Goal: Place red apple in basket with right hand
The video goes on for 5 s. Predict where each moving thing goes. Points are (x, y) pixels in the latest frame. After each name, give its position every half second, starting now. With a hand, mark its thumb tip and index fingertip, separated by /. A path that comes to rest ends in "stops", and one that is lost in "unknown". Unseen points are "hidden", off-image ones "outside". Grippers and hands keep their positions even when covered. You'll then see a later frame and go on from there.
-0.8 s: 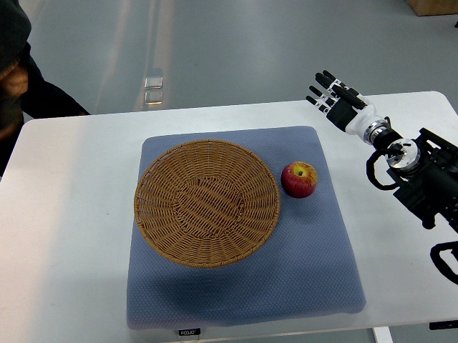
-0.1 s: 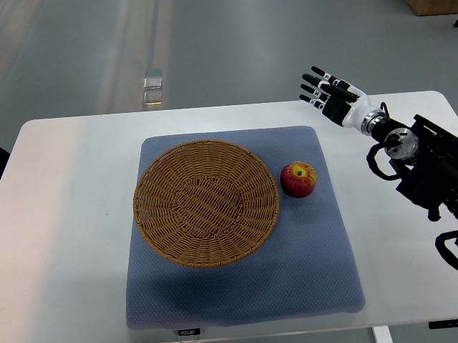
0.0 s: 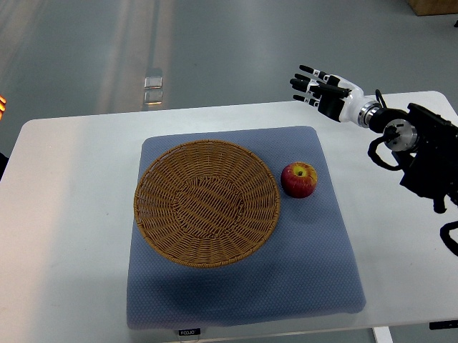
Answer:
red apple: (299, 180) (299, 180) (299, 180) (299, 180) (299, 180) (299, 180) (300, 180) (307, 151) (276, 139) (215, 151) (203, 175)
black and white robot hand: (311, 89)/(301, 67) (303, 127)/(277, 100) (314, 154)/(281, 125) (324, 173)/(291, 146) (317, 187)/(286, 158) (311, 193)/(282, 164) (309, 195)/(285, 167) (316, 165)/(294, 139) (288, 152)/(261, 125) (230, 165)/(198, 137) (217, 188)/(186, 161)

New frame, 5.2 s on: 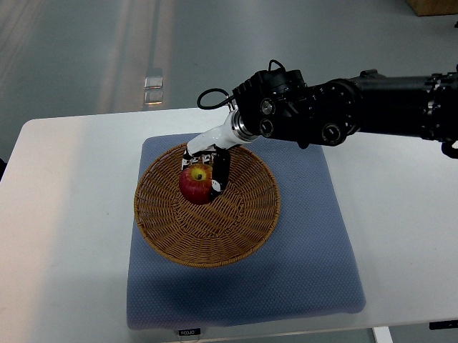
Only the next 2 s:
red apple: (198, 184) (204, 191) (209, 197) stops
black and white robot hand: (213, 197)/(182, 171) (219, 204)/(189, 178) (224, 209)/(190, 184) (208, 174)/(176, 143) (220, 79)/(214, 41)

